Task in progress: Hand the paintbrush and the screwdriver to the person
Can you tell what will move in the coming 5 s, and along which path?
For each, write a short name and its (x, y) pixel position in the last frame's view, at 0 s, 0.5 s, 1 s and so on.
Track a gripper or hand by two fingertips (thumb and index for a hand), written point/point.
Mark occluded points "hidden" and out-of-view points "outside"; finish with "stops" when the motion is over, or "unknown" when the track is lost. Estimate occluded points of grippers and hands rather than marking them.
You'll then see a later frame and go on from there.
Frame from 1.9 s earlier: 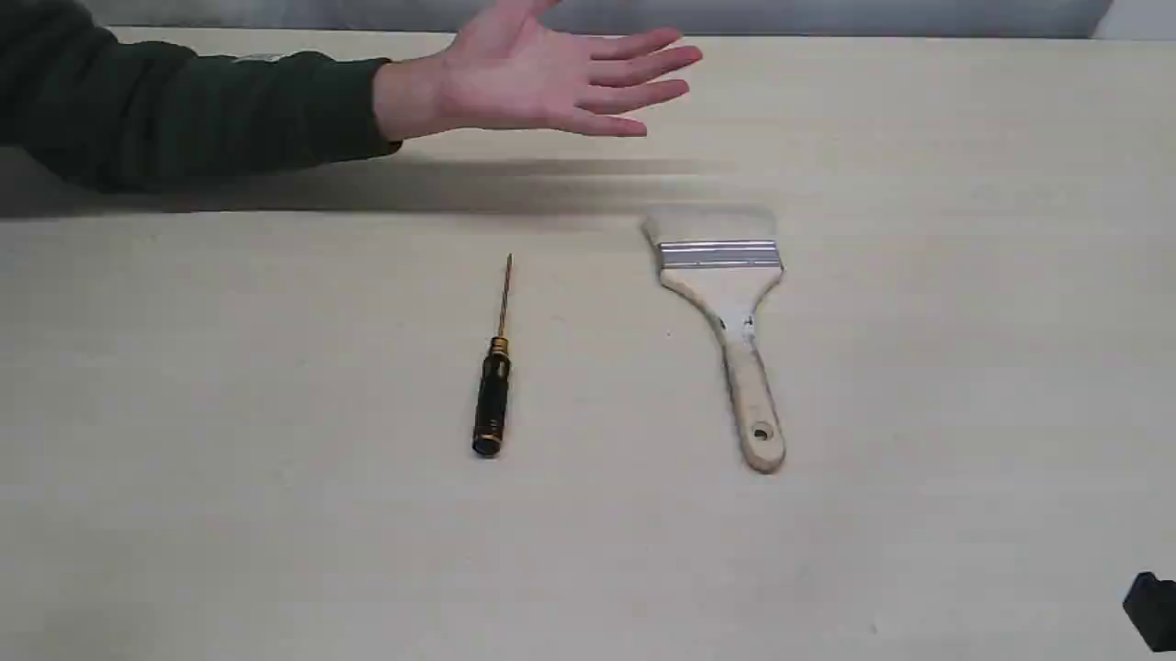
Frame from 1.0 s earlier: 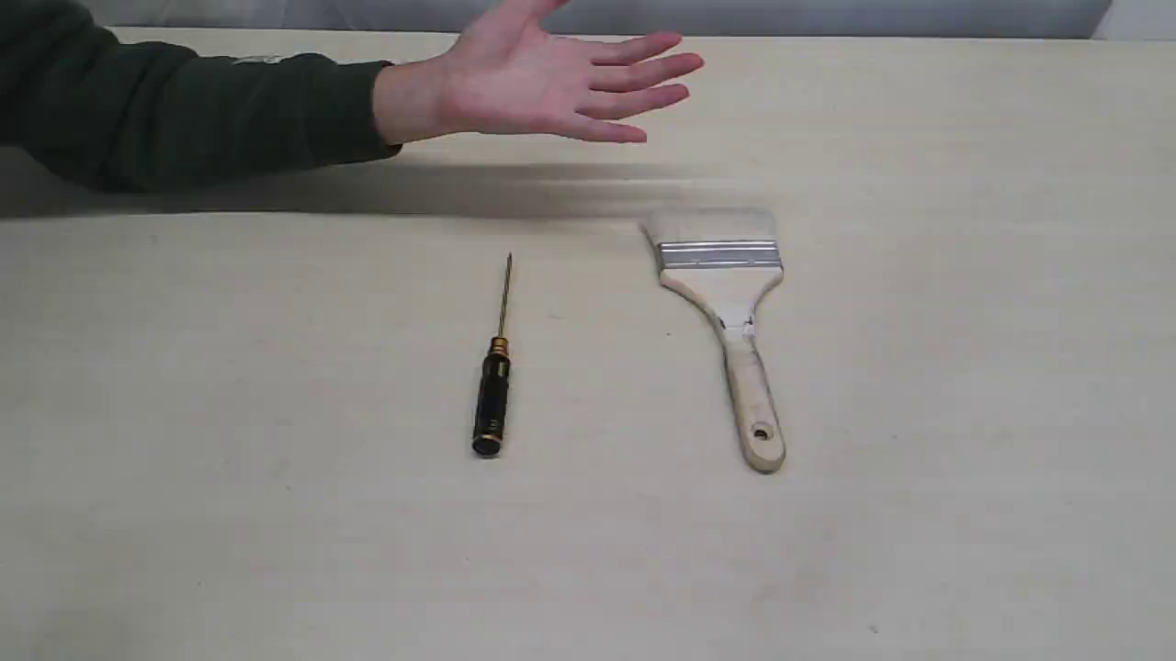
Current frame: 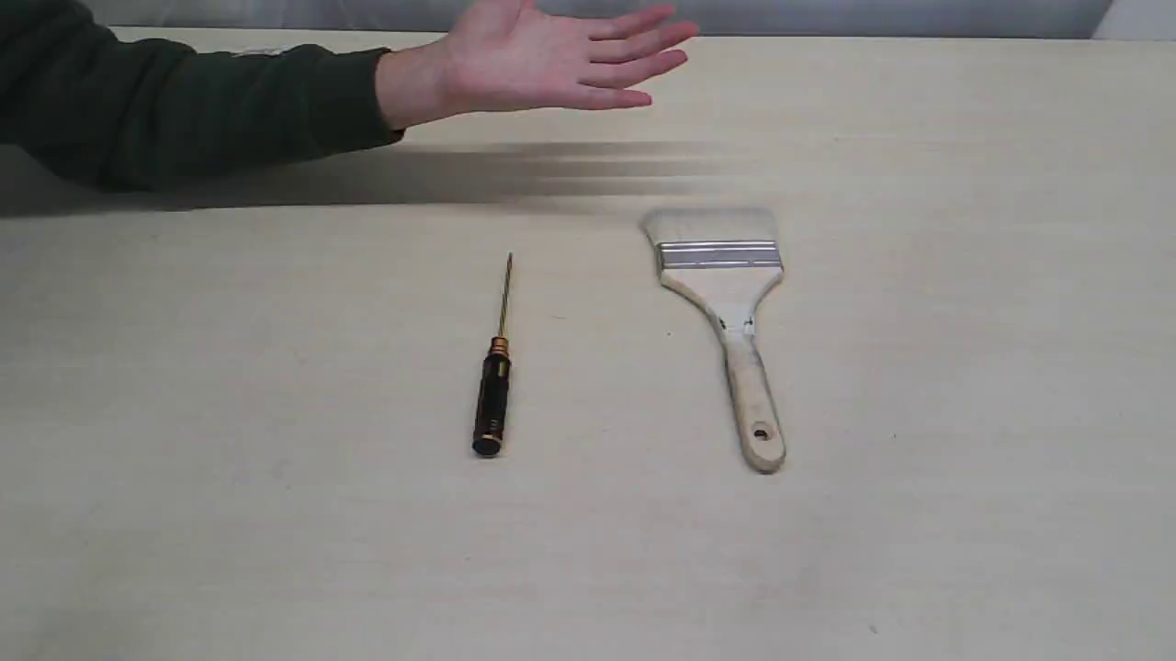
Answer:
wide paintbrush with wooden handle: (722, 325) (722, 325) (722, 325) (722, 325) (722, 325) (722, 325) (721, 323) (720, 319) (752, 270) (784, 221) (815, 114)
robot's right gripper: outside outside outside (800, 107)/(807, 105) (736, 238)/(789, 225) (717, 319)/(782, 306) (707, 326)/(770, 316) (706, 329)/(759, 323) (722, 323)/(765, 315) (761, 256)/(808, 247) (799, 120)/(852, 113)

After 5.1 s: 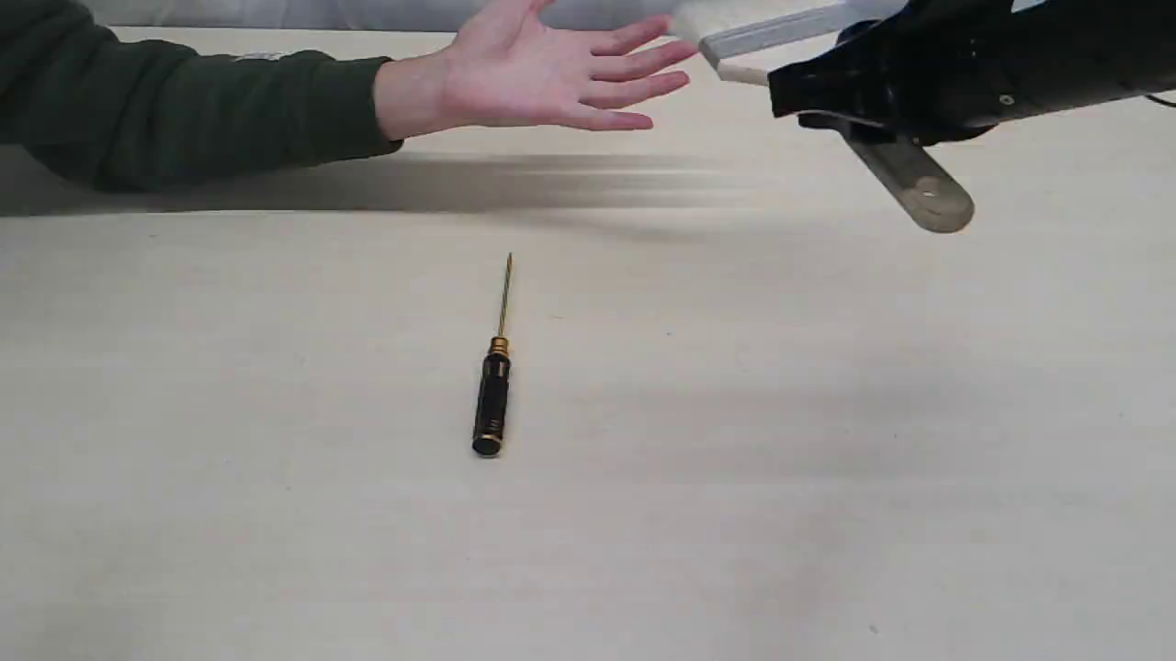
wide paintbrush with wooden handle: (821, 90) (713, 0) (603, 0) (599, 11) (595, 22) hidden hidden hidden hidden hidden hidden
robot's right gripper: (797, 93)/(850, 86) (674, 1)/outside outside (580, 43)/(625, 34) outside (524, 141)/(599, 107) (548, 281)/(622, 250) (520, 348)/(590, 325) (471, 364)/(535, 348) (459, 383)/(531, 366) (454, 388)/(525, 375)

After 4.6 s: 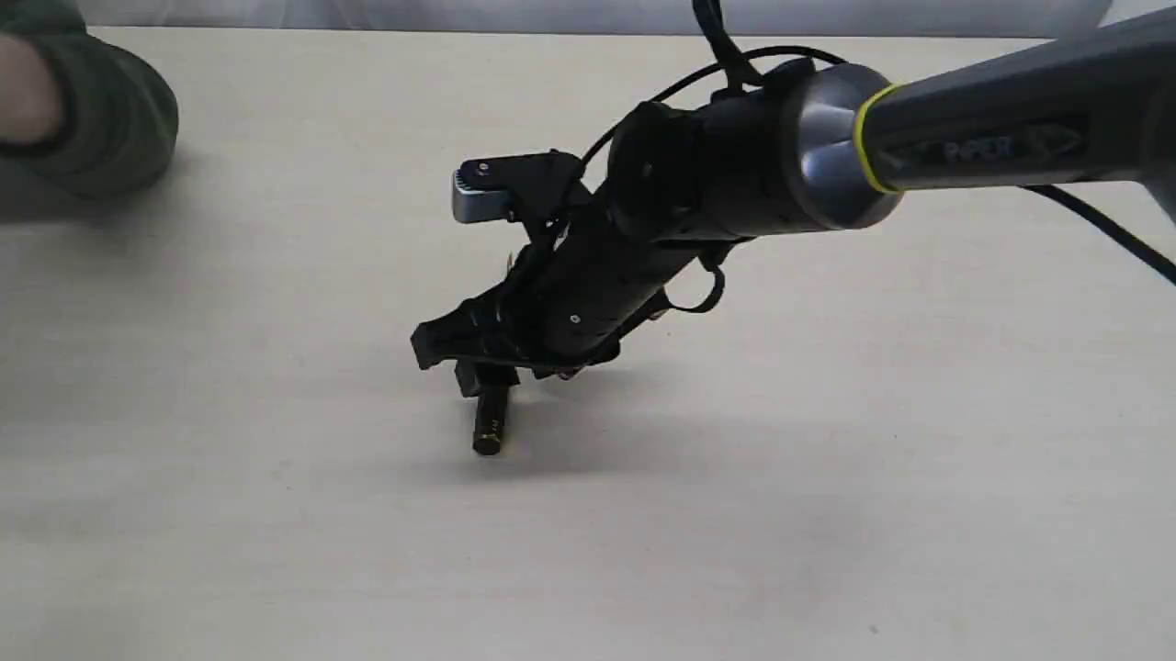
black and gold screwdriver: (496, 364) (506, 363) (523, 365) (542, 367) (482, 297) (511, 203) (539, 108) (556, 52) (556, 55) (545, 52) (494, 28)
person's hand: outside outside (585, 4)/(672, 57) (587, 13)/(676, 74) (588, 19)/(676, 82) (580, 20)/(675, 80) (571, 21)/(675, 78) (564, 24)/(673, 76) (560, 28)/(671, 74) (544, 27)/(648, 68) (480, 8)/(546, 50)
robot's right gripper: (459, 385)/(532, 369) (468, 388)/(528, 376) (530, 404)/(557, 394) (566, 416)/(592, 402) (479, 329)/(509, 308) (527, 76)/(561, 60) (558, 85)/(587, 72) (558, 85)/(585, 72) (540, 81)/(610, 49) (612, 35)/outside (890, 54)/(902, 51)

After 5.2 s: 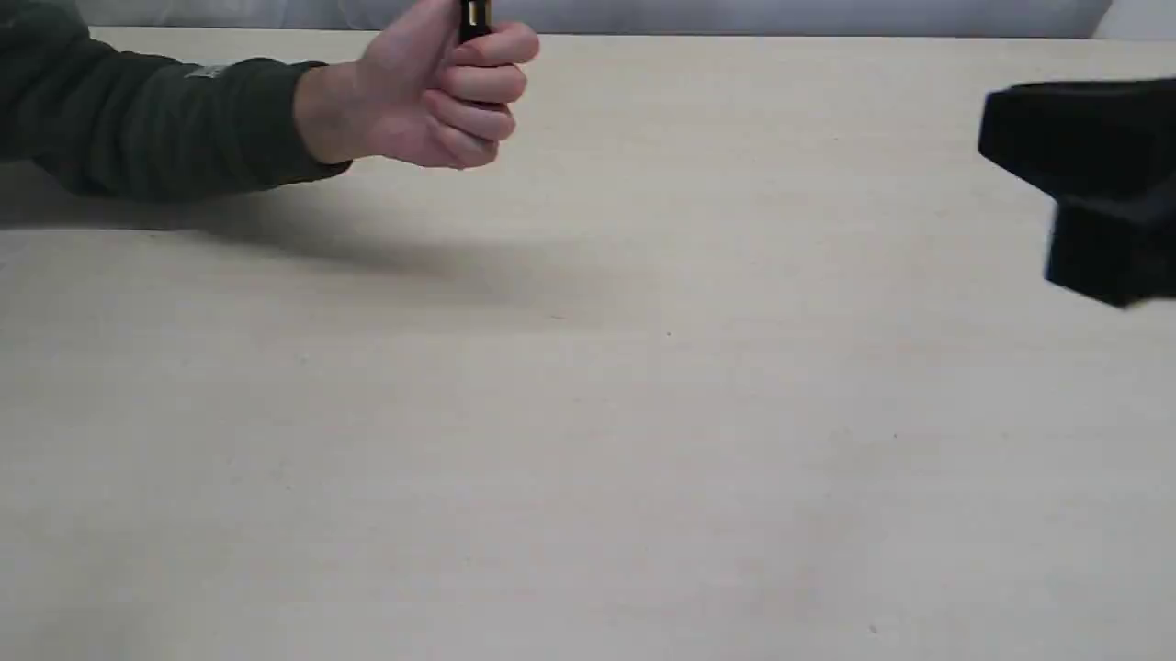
robot's right gripper: (993, 122)/(1003, 120) (1105, 288)/(1112, 284) (1145, 363)/(1150, 357) (1079, 414)/(1086, 409) (1076, 418)/(1082, 413) (1082, 441)/(1090, 436) outside outside outside outside outside

